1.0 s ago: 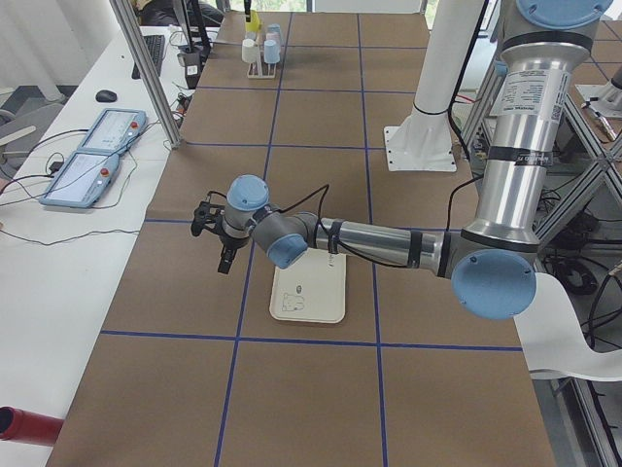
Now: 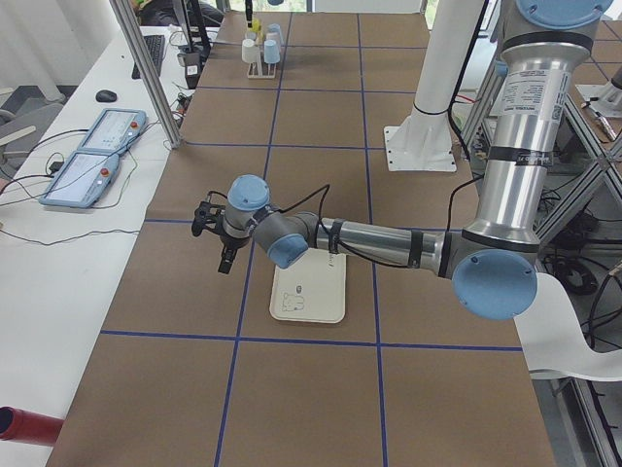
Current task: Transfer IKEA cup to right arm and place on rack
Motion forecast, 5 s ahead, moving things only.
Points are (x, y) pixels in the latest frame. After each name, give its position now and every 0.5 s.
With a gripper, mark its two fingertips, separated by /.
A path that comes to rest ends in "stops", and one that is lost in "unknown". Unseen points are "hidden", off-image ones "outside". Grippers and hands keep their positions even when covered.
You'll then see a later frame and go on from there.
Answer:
robot's left gripper: (224, 268)/(233, 241) (224, 268)/(233, 241) (216, 282)/(229, 254) (225, 289)/(239, 259) (250, 317)/(262, 283) (264, 325)/(274, 292) (261, 323)/(272, 289) (262, 324)/(272, 290) (262, 323)/(272, 289) stops
robot's right gripper: (252, 30)/(252, 24) (251, 29)/(250, 22) (255, 18)/(255, 10) (282, 11)/(281, 3) (293, 13)/(293, 5) (297, 17)/(298, 10) stops

